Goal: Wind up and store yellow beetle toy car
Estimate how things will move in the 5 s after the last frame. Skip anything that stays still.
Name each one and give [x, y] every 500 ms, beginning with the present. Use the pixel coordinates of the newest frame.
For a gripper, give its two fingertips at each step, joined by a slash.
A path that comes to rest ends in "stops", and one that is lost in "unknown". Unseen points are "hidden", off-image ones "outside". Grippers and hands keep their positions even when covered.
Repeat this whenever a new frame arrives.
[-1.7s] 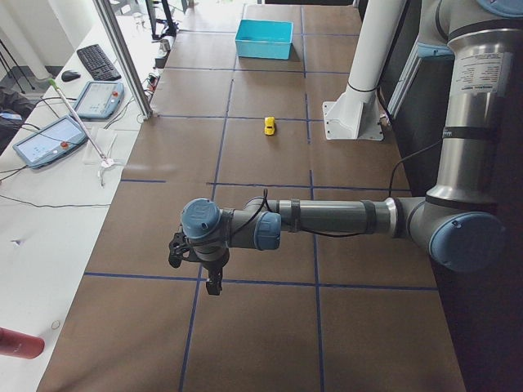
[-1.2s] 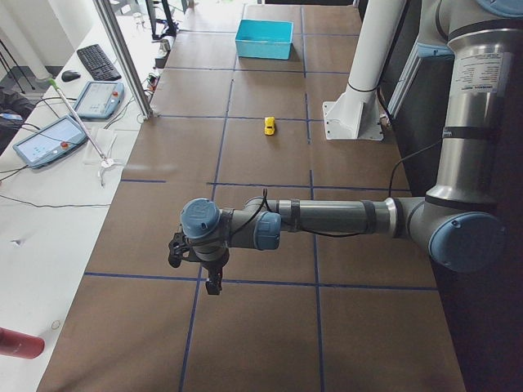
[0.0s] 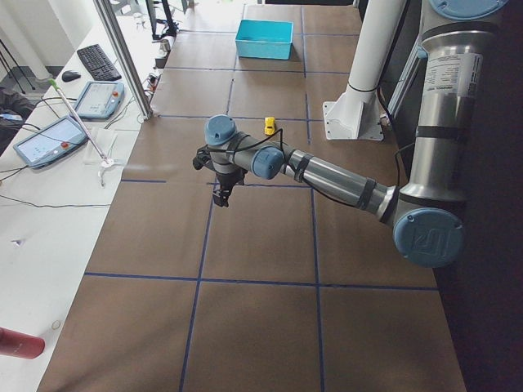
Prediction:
robot's left gripper: [226, 206]/[240, 186] [240, 147]/[258, 135] [256, 113]/[275, 105] [263, 91]/[281, 84] [255, 85]/[275, 84] [253, 97]/[272, 99] [256, 107]/[274, 109] [260, 114]/[278, 115] [262, 117]/[279, 119] [262, 120]/[279, 121] [264, 123]/[276, 124]

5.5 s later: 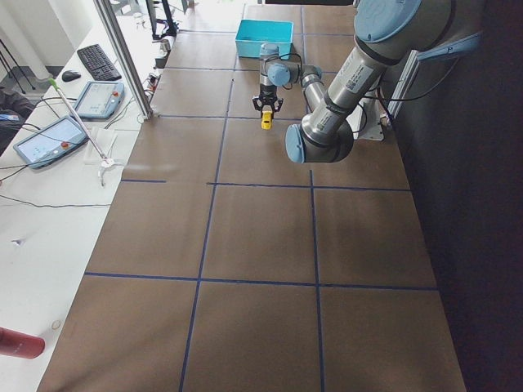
yellow beetle toy car: [266, 119] [263, 115] [260, 111] [258, 110] [257, 111] [257, 113] [256, 115] [254, 117] [254, 120] [254, 122] [254, 125]
robot's left gripper: [262, 117]/[272, 118] [258, 106]/[268, 107] [255, 105]/[265, 106] [253, 108]/[263, 108] [253, 109]/[262, 109] [252, 109]/[262, 110] [252, 110]/[261, 111] [250, 113]/[260, 114] [249, 116]/[259, 116] [250, 119]/[259, 119] [250, 121]/[259, 122]

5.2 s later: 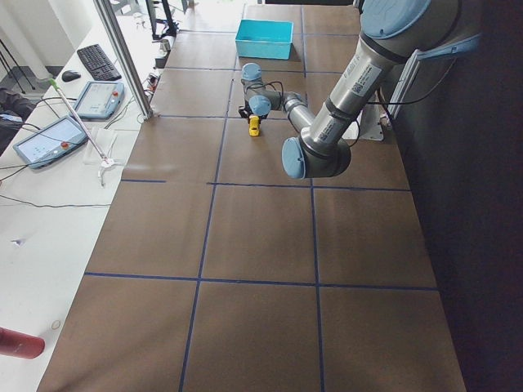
yellow beetle toy car: [254, 126] [254, 129] [255, 132] [255, 134] [256, 137] [257, 139] [258, 142] [259, 129] [260, 101] [260, 72] [259, 63]
robot's left gripper: [250, 122]/[259, 122] [249, 125]/[258, 125] [249, 128]/[259, 128] [250, 131]/[260, 131] [251, 133]/[261, 133] [252, 134]/[262, 134] [254, 138]/[264, 138] [255, 140]/[266, 140] stops

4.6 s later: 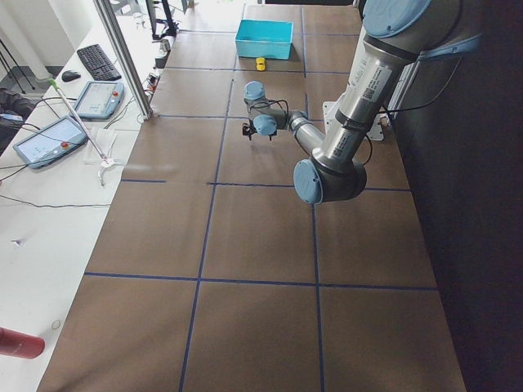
robot's left gripper: [252, 139]/[270, 139] [251, 139]/[270, 139] [245, 139]/[264, 139] [229, 147]/[249, 144] [214, 165]/[235, 158] [210, 194]/[231, 182] [214, 234]/[232, 214] [220, 261]/[231, 234] [224, 288]/[228, 256] [221, 306]/[222, 273] [218, 305]/[217, 272]
robot's right gripper: [263, 1]/outside [263, 1]/outside [263, 1]/outside [262, 1]/outside [259, 2]/outside [255, 7]/[251, 1] [255, 8]/[248, 3] [253, 18]/[244, 11] [257, 30]/[246, 23] [264, 41]/[252, 35] [271, 51]/[256, 47]

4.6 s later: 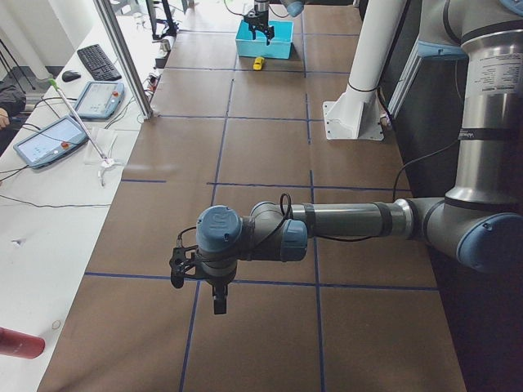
yellow beetle toy car: [258, 63] [258, 63] [258, 63] [258, 63] [258, 63] [258, 63] [258, 63] [257, 61] [263, 46] [268, 31] [269, 30]
robot's left gripper: [221, 306]/[221, 273] [217, 305]/[216, 272] [214, 295]/[216, 264] [216, 294]/[220, 263] stops
robot's right gripper: [267, 45]/[254, 40] [271, 53]/[256, 49] [267, 60]/[252, 57] [265, 61]/[251, 59] [265, 62]/[251, 60] [265, 63]/[251, 61] [263, 64]/[254, 63] [262, 63]/[255, 62] [265, 47]/[258, 46] [272, 30]/[265, 29] [277, 30]/[270, 30]

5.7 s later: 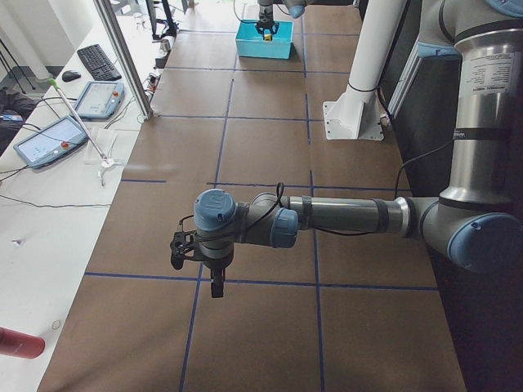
robot's right gripper: [271, 41]/[264, 41] [271, 43]/[264, 43] [270, 43]/[264, 43] [271, 43]/[263, 43] [274, 41]/[260, 41] [276, 28]/[261, 26] [278, 12]/[265, 10] [276, 0]/outside outside stops

